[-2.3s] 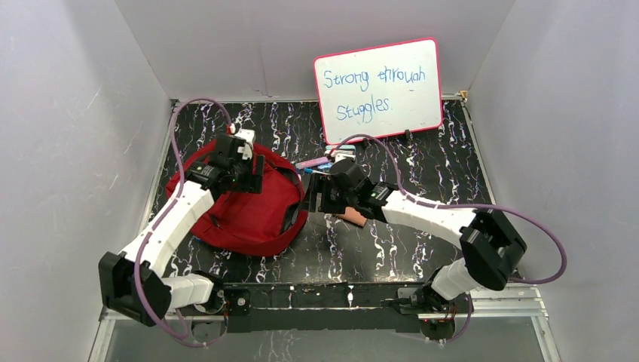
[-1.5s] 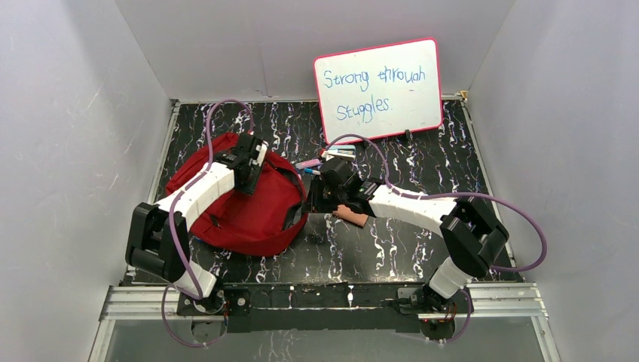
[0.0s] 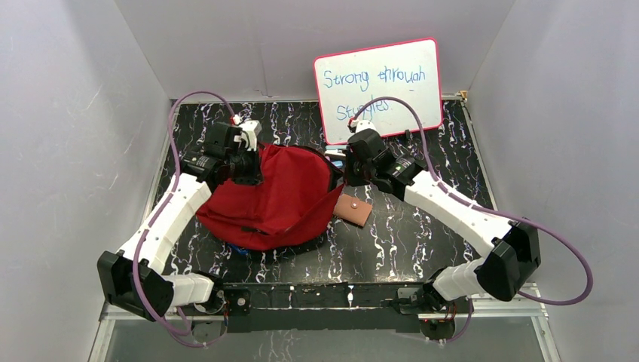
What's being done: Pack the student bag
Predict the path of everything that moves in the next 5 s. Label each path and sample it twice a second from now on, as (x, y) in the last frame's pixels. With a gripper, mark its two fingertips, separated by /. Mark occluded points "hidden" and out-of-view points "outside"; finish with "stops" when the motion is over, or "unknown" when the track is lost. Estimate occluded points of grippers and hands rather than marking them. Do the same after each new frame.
right gripper: (345, 183)/(344, 178) (338, 186)/(333, 178) (328, 192)/(319, 181) (299, 225)/(290, 211) (272, 247)/(272, 232) (261, 243)/(262, 231) (256, 239)/(257, 232) (261, 238)/(262, 233) (283, 240)/(284, 235) (303, 236)/(305, 231) (319, 217)/(321, 213)

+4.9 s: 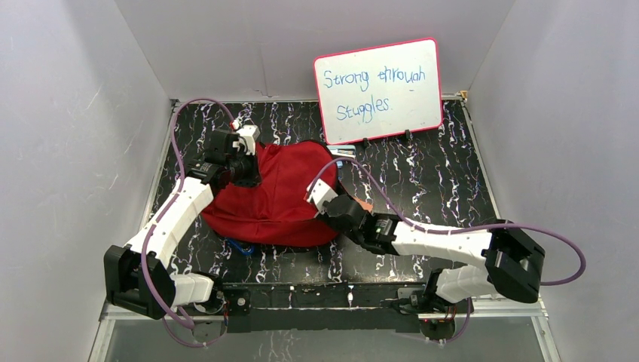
left gripper: (259, 183)/(253, 185) (267, 187)/(255, 188) (281, 200)/(280, 212) (296, 213)/(306, 236) (306, 222)/(311, 233) (308, 229)/(311, 234) (303, 233)/(304, 238) (301, 232)/(302, 237) (299, 233)/(298, 242) (303, 234)/(301, 250) (313, 229)/(314, 246)
right gripper: (318, 218)/(321, 214) (325, 210)/(327, 206) (323, 209)/(324, 206) (320, 209)/(320, 205) (322, 210)/(322, 205) (324, 210)/(324, 205) (337, 191)/(337, 186) (339, 175)/(338, 170) (333, 172)/(331, 167) (326, 186)/(325, 182) (327, 196)/(326, 192)

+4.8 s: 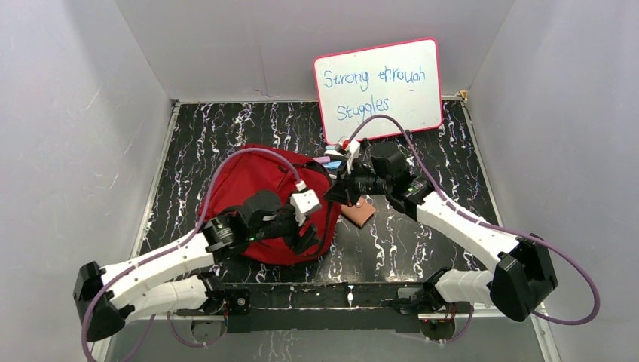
left gripper: (313, 228)/(315, 245) (314, 231)/(312, 249) (316, 235)/(309, 252) (314, 241)/(307, 256) (310, 250)/(304, 260) (305, 255)/(300, 263) (316, 251)/(306, 267) (316, 239)/(305, 260) (323, 211)/(340, 235) (334, 199)/(370, 220) (344, 207)/(371, 226)
right gripper: (326, 198)/(326, 194) (327, 193)/(326, 189) (327, 188)/(326, 184) (329, 177)/(328, 173) (321, 170)/(319, 165) (305, 170)/(304, 165) (311, 158)/(310, 154) (318, 162)/(317, 158) stops

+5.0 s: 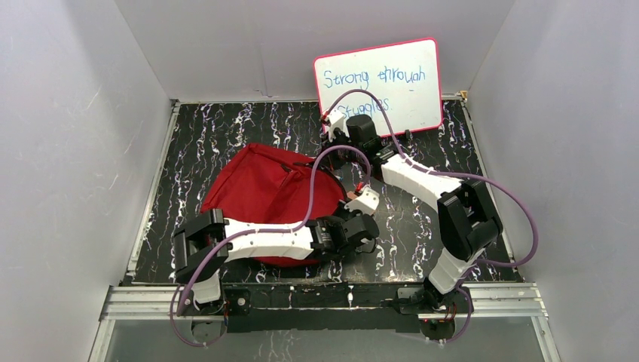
left gripper: (344, 207)/(371, 226) (349, 208)/(367, 223) (341, 205)/(360, 219) (331, 200)/(351, 214) (319, 190)/(327, 200) (305, 177)/(294, 179) (299, 171)/(281, 171) (300, 171)/(285, 172) (300, 173)/(289, 174) (297, 174)/(290, 176) (291, 174)/(285, 176)
right gripper: (319, 160)/(318, 156) (312, 161)/(311, 156) (315, 155)/(311, 148) (321, 148)/(313, 138) (336, 156)/(325, 148) (356, 174)/(344, 170) (365, 181)/(351, 179) (365, 182)/(351, 181) (364, 182)/(350, 181) (364, 182)/(349, 180) (350, 171)/(335, 170)

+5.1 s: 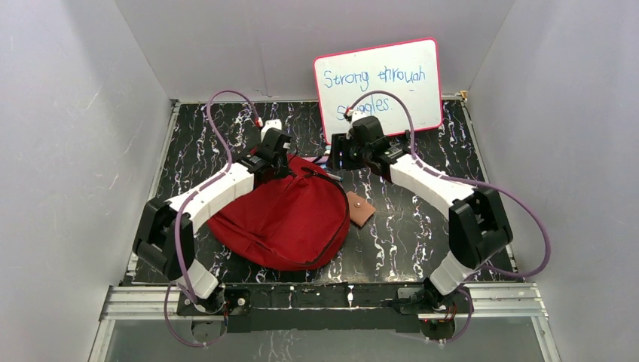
left gripper: (289, 174)/(283, 176) (299, 173)/(281, 177) (302, 174)/(286, 176) (301, 173)/(286, 175) (300, 172)/(287, 175) (296, 173)/(287, 176) (291, 175)/(285, 178) (278, 188)/(269, 193) (268, 198)/(255, 203) (261, 190)/(255, 199) (251, 162)/(267, 180)
right gripper: (345, 168)/(330, 167) (333, 160)/(318, 160) (323, 163)/(310, 164) (318, 165)/(309, 166) (314, 167)/(308, 167) (312, 166)/(307, 166) (312, 166)/(307, 165) (312, 165)/(307, 164) (311, 165)/(306, 164) (306, 163)/(302, 161) (300, 159)/(296, 157)

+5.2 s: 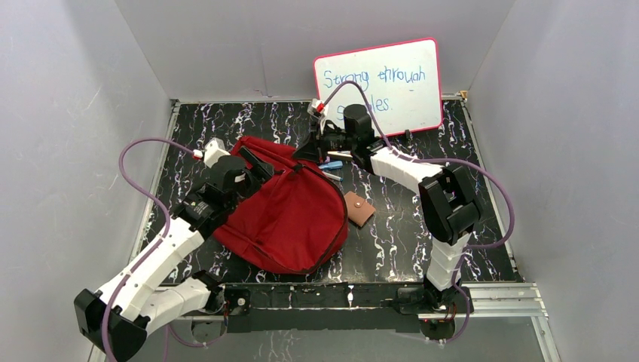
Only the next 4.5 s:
left gripper: (246, 149)/(273, 171) (262, 164)/(277, 172) (268, 167)/(275, 173) (269, 170)/(272, 175) (267, 172)/(269, 176) (260, 181)/(261, 185) (254, 189)/(255, 194) (250, 199)/(249, 204) (245, 208)/(243, 213) (243, 211)/(241, 216)
right gripper: (297, 158)/(294, 155) (291, 160)/(288, 157) (288, 162)/(285, 159) (285, 165)/(283, 162) (285, 165)/(283, 162) (287, 163)/(284, 160) (289, 159)/(286, 156) (291, 155)/(288, 152) (297, 150)/(294, 147) (306, 148)/(303, 145)

